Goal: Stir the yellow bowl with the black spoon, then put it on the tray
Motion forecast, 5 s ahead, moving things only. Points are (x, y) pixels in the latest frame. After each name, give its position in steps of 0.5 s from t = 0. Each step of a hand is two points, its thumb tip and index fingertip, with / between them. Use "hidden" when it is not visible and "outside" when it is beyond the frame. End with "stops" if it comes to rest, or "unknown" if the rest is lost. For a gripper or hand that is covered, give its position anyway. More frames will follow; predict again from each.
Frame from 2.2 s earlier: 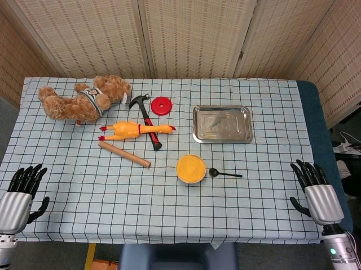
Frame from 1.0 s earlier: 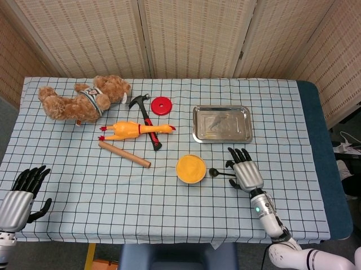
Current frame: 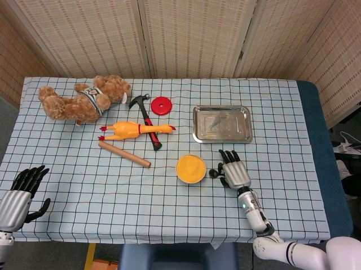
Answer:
black spoon: (225, 175) (226, 174) (224, 166) (209, 159) (198, 163) stops
right five-fingered robot hand: (221, 178)/(219, 173) (221, 174)/(221, 171) (219, 168)/(219, 165) (205, 162)/(204, 157) (194, 165)/(193, 160) (198, 165)/(196, 160) (214, 163)/(212, 158) stops

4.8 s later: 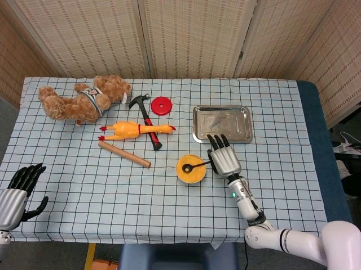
robot's right hand: (210, 149) (212, 149) (213, 149) (213, 148) (213, 148) (214, 149) (214, 150) (212, 146) (209, 146) (209, 147) (207, 142)

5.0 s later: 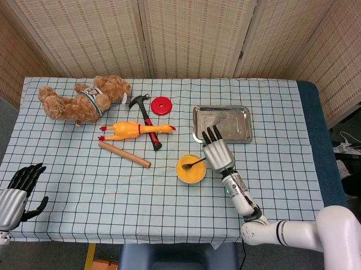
black spoon: (196, 163) (197, 172) (197, 168) (196, 163) (199, 158) (196, 159) (198, 165) (200, 161) (200, 160) (200, 166) (201, 170)
right five-fingered robot hand: (209, 159)/(206, 154) (212, 166)/(209, 161) (210, 163)/(207, 159) (210, 159)/(207, 155) (214, 154)/(211, 150) (210, 156)/(208, 152) (212, 163)/(209, 158) (214, 158)/(211, 153) (214, 157)/(211, 153) (215, 162)/(212, 157) (215, 165)/(213, 160)

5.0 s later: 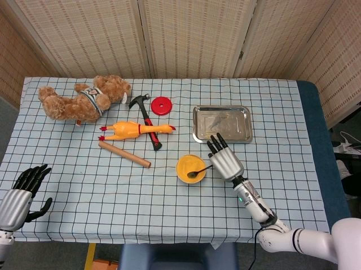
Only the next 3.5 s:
black spoon: (201, 170) (199, 163) (197, 163) (199, 162) (211, 144) (220, 132) stops
right five-fingered robot hand: (215, 165)/(213, 160) (211, 159)/(208, 154) (214, 159)/(211, 154) (215, 159)/(213, 154) (227, 143)/(225, 138) (236, 132)/(234, 119) (245, 144)/(243, 118) (270, 168)/(271, 139)

